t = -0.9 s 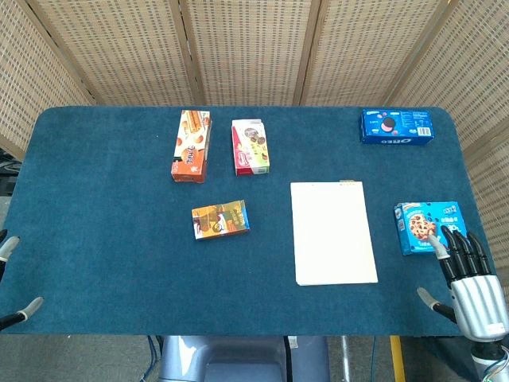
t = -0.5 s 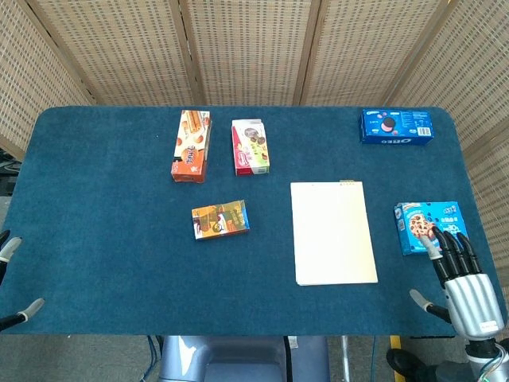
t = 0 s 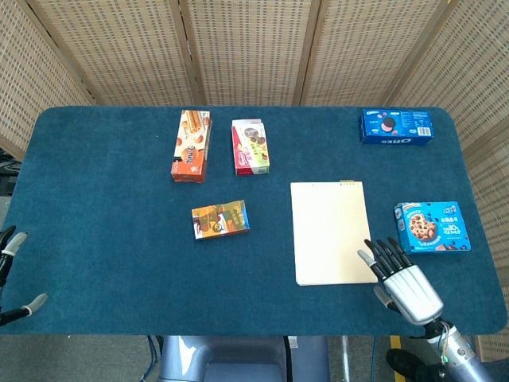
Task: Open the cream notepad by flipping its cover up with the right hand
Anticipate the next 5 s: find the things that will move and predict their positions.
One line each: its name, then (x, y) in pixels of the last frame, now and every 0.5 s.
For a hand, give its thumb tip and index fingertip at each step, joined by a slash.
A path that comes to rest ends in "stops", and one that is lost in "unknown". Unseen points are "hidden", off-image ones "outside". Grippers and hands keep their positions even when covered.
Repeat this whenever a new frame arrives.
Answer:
cream notepad: (333, 232) (333, 232) (333, 232) (332, 231) (330, 226) (328, 219) (327, 216) (326, 218) (328, 236) (320, 282) (316, 290)
right robot hand: (375, 288)/(359, 251) (360, 288)/(338, 255) (352, 286)/(331, 257) (349, 281)/(329, 254) (344, 273)/(327, 248) (336, 263)/(318, 235) (327, 241)/(311, 211) (327, 240)/(315, 216) (339, 262)/(328, 239) (346, 293)/(332, 270) (349, 262)/(337, 232)

